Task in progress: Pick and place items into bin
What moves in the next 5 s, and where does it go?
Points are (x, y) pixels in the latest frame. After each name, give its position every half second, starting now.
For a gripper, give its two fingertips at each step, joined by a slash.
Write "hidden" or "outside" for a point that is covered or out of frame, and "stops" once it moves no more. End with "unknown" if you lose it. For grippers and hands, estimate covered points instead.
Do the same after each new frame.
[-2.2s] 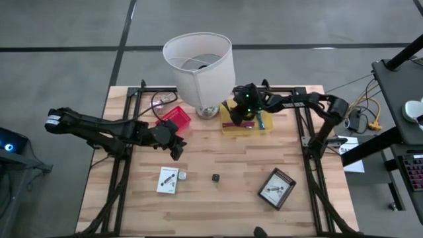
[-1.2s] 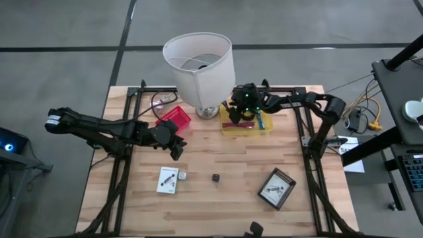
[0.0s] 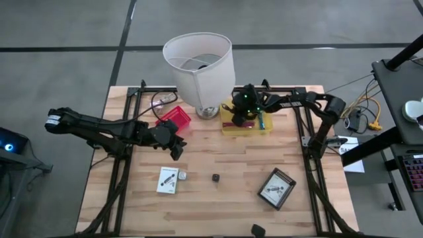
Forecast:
coiled black cable: (237, 111) (241, 111) (245, 112) stops
left gripper: (184, 139)/(186, 143) (184, 141)/(186, 146) (184, 142)/(186, 148) (184, 143)/(186, 149) (184, 143)/(186, 149) (191, 155)/(192, 161) (189, 168)/(190, 175) (181, 169)/(179, 177) (173, 170)/(167, 180) (172, 171)/(164, 185) (172, 170)/(163, 186)
right gripper: (232, 104)/(234, 117) (235, 104)/(237, 117) (238, 104)/(240, 117) (241, 104)/(242, 117) (245, 106)/(246, 118) (255, 107)/(256, 118) (266, 120)/(265, 125) stops

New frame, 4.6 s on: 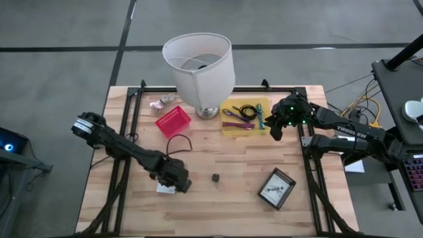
white and green product box: (168, 180) (168, 180) (166, 178) (166, 177) (163, 176) (165, 170) (191, 154) (207, 156) (213, 167) (215, 172) (215, 173)
left gripper: (172, 171)/(163, 186) (172, 170)/(163, 186) (170, 170)/(163, 185) (168, 173)/(164, 183) (165, 177)/(162, 182) (168, 172)/(166, 177) (192, 161)/(192, 164) (208, 167)/(208, 170) (210, 179)/(210, 182) (210, 184)/(209, 187) (210, 185)/(209, 188)
right gripper: (265, 119)/(264, 124) (265, 119)/(264, 124) (265, 119)/(264, 124) (265, 119)/(264, 124) (265, 119)/(264, 124) (265, 119)/(264, 124) (264, 120)/(263, 125) (257, 128)/(260, 134) (250, 131)/(258, 140) (236, 137)/(246, 147) (223, 147)/(235, 156)

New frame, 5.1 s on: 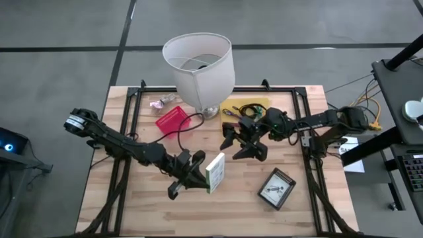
white and green product box: (215, 173) (215, 172) (216, 171) (225, 177) (246, 184) (271, 182) (281, 180) (279, 179) hidden hidden hidden
left gripper: (210, 185)/(209, 188) (210, 184)/(209, 187) (210, 183)/(210, 187) (208, 187)/(206, 192) (206, 193)/(200, 199) (206, 194)/(200, 199) (206, 194)/(200, 200) (206, 194)/(200, 200) (204, 193)/(199, 199) (202, 192)/(199, 198) (200, 190)/(198, 196)
right gripper: (220, 149)/(233, 158) (215, 154)/(226, 163) (216, 158)/(222, 164) (226, 166)/(228, 169) (245, 175)/(247, 177) (267, 176)/(269, 178) (276, 176)/(278, 178) (274, 175)/(276, 178) (269, 174)/(270, 178) (265, 171)/(265, 180) (260, 169)/(260, 181)

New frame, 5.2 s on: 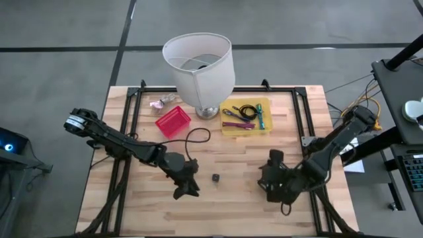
left gripper: (200, 189)/(198, 196) (195, 182)/(193, 191) (190, 175)/(187, 187) (186, 170)/(182, 183) (185, 170)/(182, 182) (185, 171)/(182, 180) (181, 157)/(180, 165) (175, 131)/(177, 138) (168, 120)/(171, 127) (165, 117)/(171, 127) (172, 115)/(178, 128)
right gripper: (258, 168)/(258, 181) (257, 165)/(256, 178) (257, 162)/(254, 174) (256, 160)/(252, 171) stops

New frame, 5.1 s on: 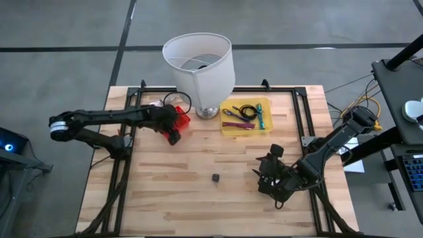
left gripper: (174, 115)/(180, 128) (204, 151)/(204, 165) (215, 164)/(213, 178) (218, 173)/(216, 186) (216, 173)/(214, 183) (209, 169)/(208, 176) (188, 149)/(188, 156) (180, 138)/(182, 147) (172, 127)/(177, 137) (174, 123)/(178, 132) (180, 129)/(182, 133)

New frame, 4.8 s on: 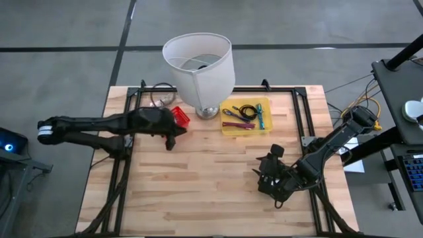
left gripper: (183, 126)/(186, 132) (176, 134)/(176, 136) (162, 130)/(162, 132) (162, 130)/(162, 132) (163, 131)/(163, 133) (163, 131)/(163, 133) (163, 133)/(163, 135) (165, 136)/(165, 138) stops
right gripper: (255, 159)/(251, 169) (255, 159)/(251, 169) (257, 148)/(250, 156) (258, 145)/(254, 151) (259, 143)/(257, 147) (263, 140)/(263, 142) (271, 140)/(271, 142) stops

